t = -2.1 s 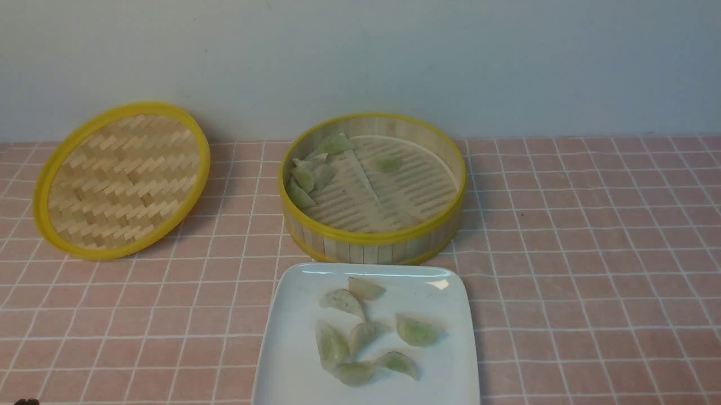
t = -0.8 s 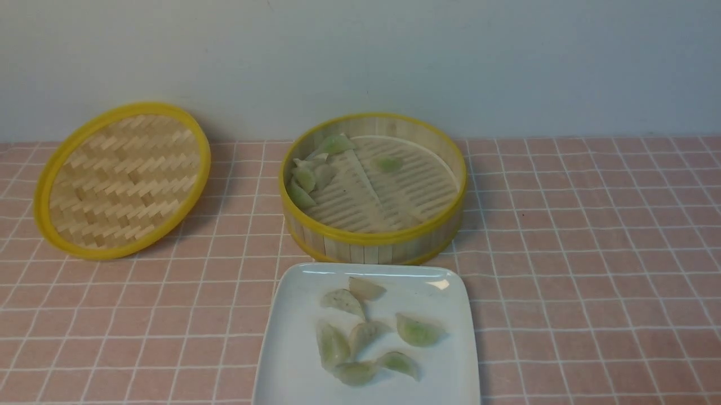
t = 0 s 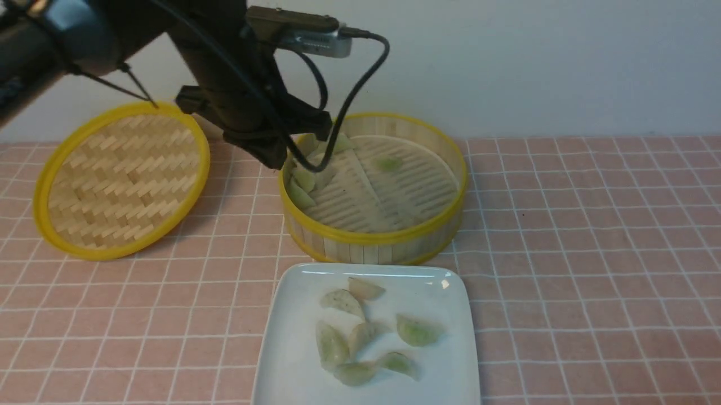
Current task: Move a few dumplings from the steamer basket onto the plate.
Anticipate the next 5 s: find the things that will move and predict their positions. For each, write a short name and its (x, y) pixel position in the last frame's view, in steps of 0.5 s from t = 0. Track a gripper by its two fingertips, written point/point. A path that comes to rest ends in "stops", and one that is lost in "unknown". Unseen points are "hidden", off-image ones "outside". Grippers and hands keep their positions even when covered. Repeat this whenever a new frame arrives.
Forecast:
green dumpling: (303, 178) (303, 178) (304, 180) (309, 179) (313, 179) (314, 181) (314, 180) (309, 138) hidden (386, 292) (389, 311)
robot's left gripper: (277, 159)/(277, 159) (309, 182)/(318, 185) (298, 178)/(329, 195) (309, 183)/(314, 188) (337, 159)/(337, 159) (312, 162)/(338, 174) (315, 178)/(331, 186) (318, 128)/(327, 133) (355, 257)/(365, 262) (384, 285)/(410, 299) (332, 141)/(364, 149)

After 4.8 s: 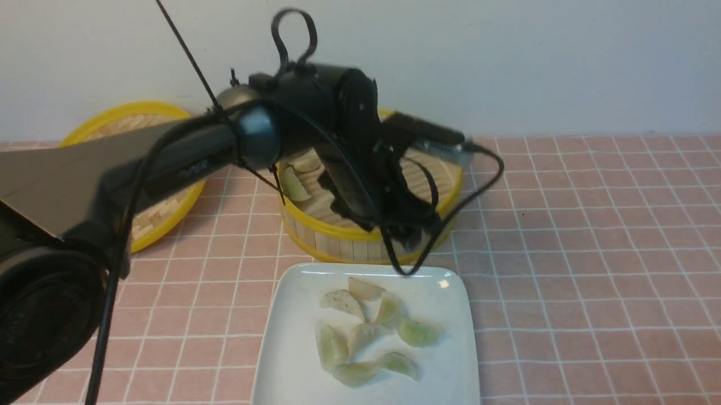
pale pinkish dumpling: hidden (331, 170) hidden hidden (299, 118) (289, 276) (290, 373) (292, 391) stops
robot's left gripper: (379, 232)/(412, 249) (321, 154)/(350, 160) (323, 163)/(350, 171) (329, 169)/(347, 175) (310, 127)/(324, 132) (276, 236)/(293, 243) (294, 353)/(315, 366) (287, 174)/(326, 188) (311, 133)/(337, 145) (311, 154)/(333, 169) (316, 156)/(319, 158)

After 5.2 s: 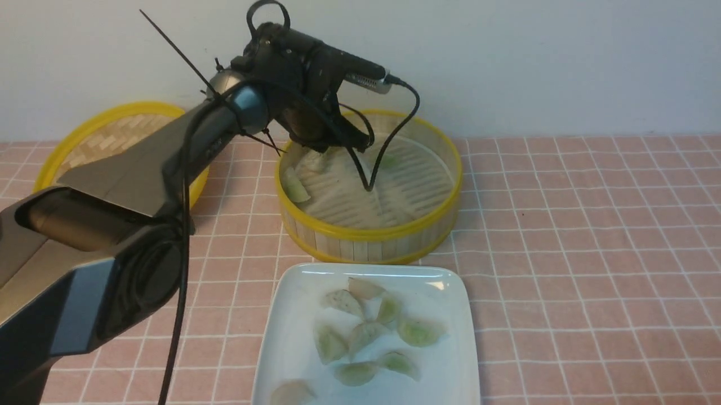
white dumpling: (312, 160) (311, 161) (309, 163) (306, 166) (304, 166) hidden (357, 340) (385, 355) (412, 370) hidden hidden
robot's left gripper: (324, 146)/(324, 146) (327, 135)/(329, 137) (308, 149)/(331, 162) (303, 161)/(318, 169) (314, 129)/(330, 135) (351, 112)/(368, 117) (363, 239)/(383, 249) (380, 391)/outside (376, 335)/(390, 344) (325, 179)/(325, 179) (44, 18)/(44, 18)

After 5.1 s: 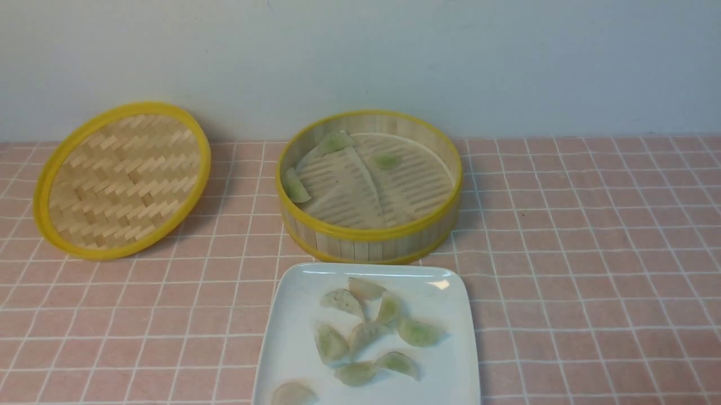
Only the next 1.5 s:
robot's left gripper: outside (3, 354)/(3, 354) outside outside

